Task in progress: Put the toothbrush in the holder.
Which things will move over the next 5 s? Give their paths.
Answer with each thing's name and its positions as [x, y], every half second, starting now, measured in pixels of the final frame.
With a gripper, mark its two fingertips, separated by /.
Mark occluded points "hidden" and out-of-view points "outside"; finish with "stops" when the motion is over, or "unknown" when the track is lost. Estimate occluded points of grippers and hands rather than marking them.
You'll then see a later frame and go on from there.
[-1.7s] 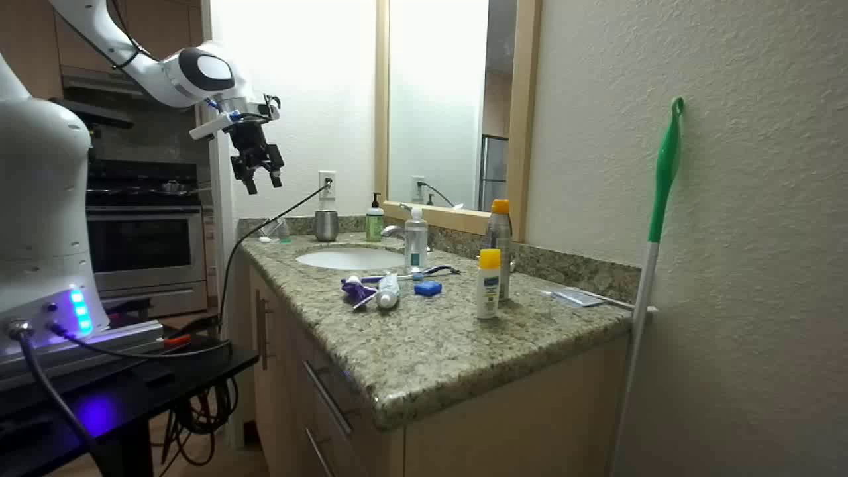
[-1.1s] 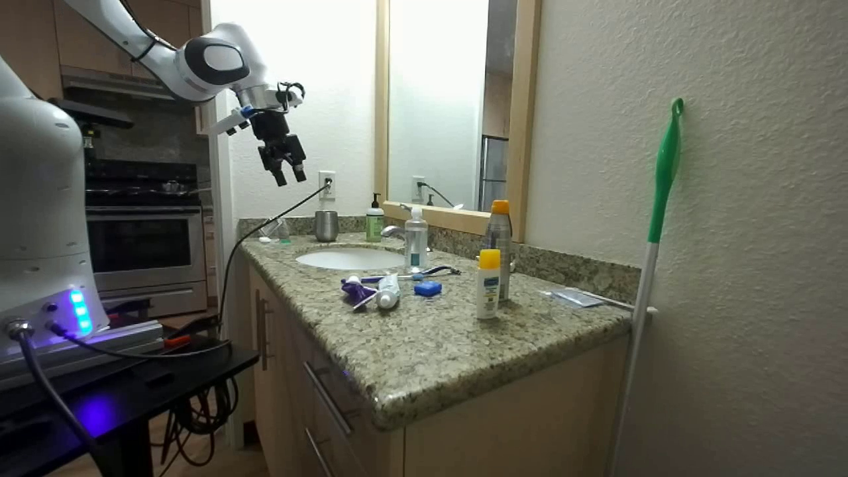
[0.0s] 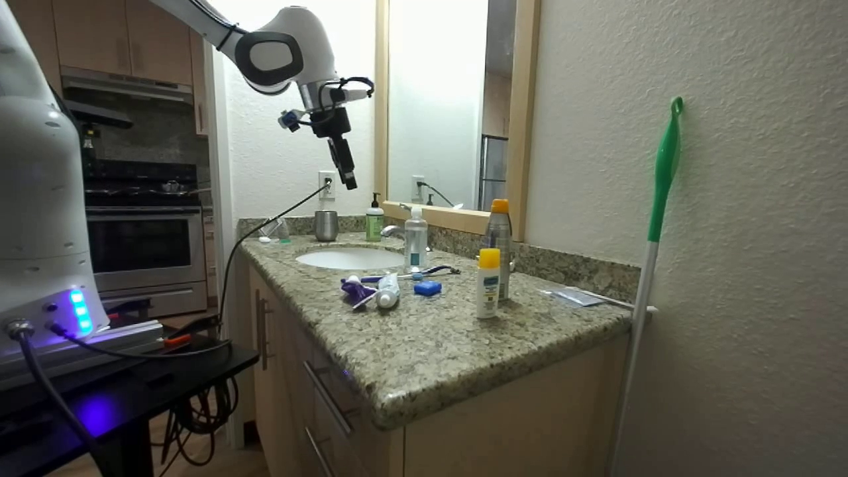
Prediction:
gripper: [352, 189]/[345, 184] [373, 198]/[368, 195] [379, 218]/[377, 214] [383, 225]/[382, 221] [382, 238]/[381, 232] [383, 242]/[382, 236] [391, 251]/[389, 246] [391, 255]/[390, 250] [397, 273]/[395, 269] [396, 279]/[397, 274] [397, 284]/[399, 278]

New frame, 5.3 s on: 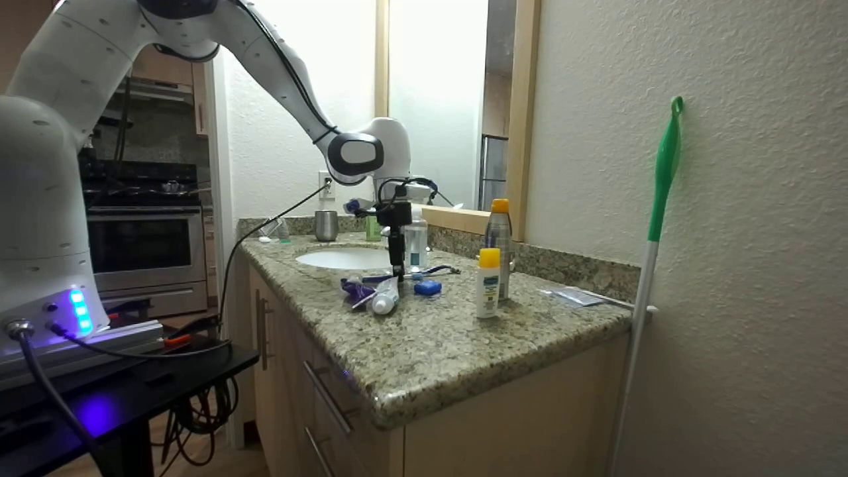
blue and white toothbrush: [390, 278] [391, 277] [391, 244] [391, 203] [388, 161] [374, 132] [370, 126] [360, 118] [359, 129] [348, 137] [324, 129]
gripper: [399, 282]/[399, 278] [399, 280]/[399, 279] [400, 270]/[400, 269] [397, 225]/[397, 225] [404, 147]/[403, 147] [389, 124]/[388, 125] [381, 110]/[380, 111] [362, 118]/[362, 119] [364, 123]/[364, 124] [349, 128]/[348, 129] [325, 115]/[323, 116]

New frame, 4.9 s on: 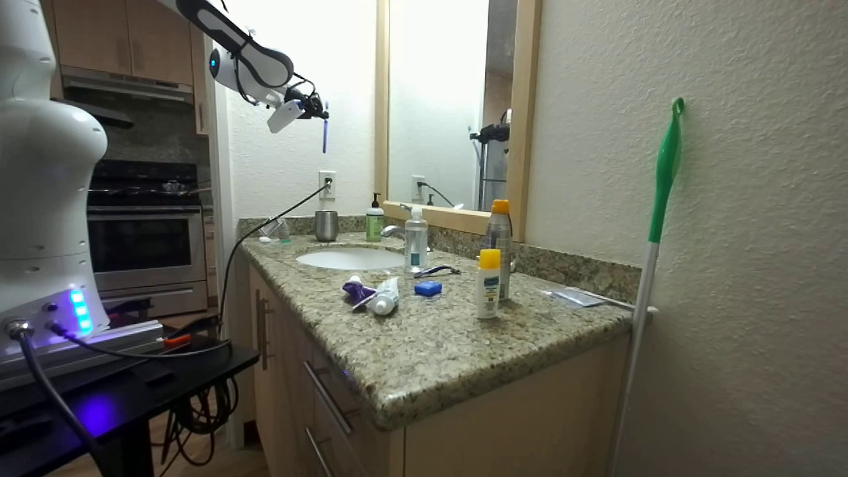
blue and white toothbrush: [325, 129] [317, 135] [322, 155] [333, 171] [335, 179] [338, 182] [338, 183] [339, 190] [338, 199] [335, 208] [331, 213]
gripper: [325, 118]/[324, 119] [319, 123]/[318, 124] [310, 144]/[308, 144] [338, 162]/[337, 162] [339, 170]/[337, 170] [340, 172]/[339, 172] [340, 174]/[339, 175] [341, 183]/[340, 183] [342, 188]/[341, 188] [338, 202]/[337, 202] [338, 200]/[332, 200]

